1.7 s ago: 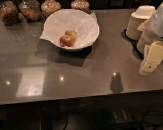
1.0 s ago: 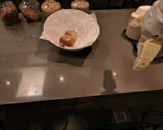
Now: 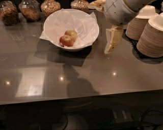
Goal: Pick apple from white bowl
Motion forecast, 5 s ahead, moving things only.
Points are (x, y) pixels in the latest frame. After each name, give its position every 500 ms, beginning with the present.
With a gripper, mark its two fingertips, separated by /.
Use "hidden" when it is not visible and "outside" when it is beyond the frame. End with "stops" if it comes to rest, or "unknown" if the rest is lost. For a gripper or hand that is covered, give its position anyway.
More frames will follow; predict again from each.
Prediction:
robot gripper: (88, 7)/(106, 53) (76, 3)/(98, 48) (67, 4)/(91, 44) (60, 7)/(85, 42) (53, 11)/(79, 39) (57, 22)/(72, 37) (57, 22)/(74, 40) (57, 25)/(74, 42) (56, 28)/(74, 44) (55, 30)/(73, 46) (55, 31)/(73, 47)

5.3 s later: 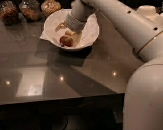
red apple: (67, 41) (67, 41) (67, 41) (66, 41) (65, 41) (67, 41) (69, 38) (66, 40) stops
yellow-red apple: (71, 36) (71, 36) (71, 36) (71, 36) (71, 36) (71, 36) (72, 36) (74, 36) stops
robot gripper: (56, 31)/(74, 47) (57, 32)/(75, 47) (57, 32)/(75, 47) (60, 36)/(73, 46) (59, 36)/(72, 46) (61, 35)/(74, 44) (63, 32)/(76, 41) (68, 28)/(72, 32) (70, 25)/(72, 26) stops

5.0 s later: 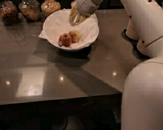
robot gripper: (71, 25)/(73, 26) (63, 21)/(74, 34) (57, 17)/(75, 40) (56, 21)/(73, 41) (56, 24)/(72, 43) (55, 27)/(71, 44) (54, 29)/(70, 47) (55, 30)/(70, 47) (55, 31)/(71, 47) (56, 32)/(71, 47) (56, 33)/(71, 47)

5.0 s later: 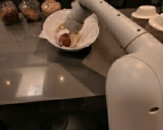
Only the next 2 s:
red apple: (65, 40) (65, 40) (65, 40) (66, 39) (68, 35)
robot gripper: (56, 33)/(71, 47) (57, 35)/(70, 47) (58, 36)/(70, 47) (59, 35)/(71, 46) (61, 29)/(73, 42)

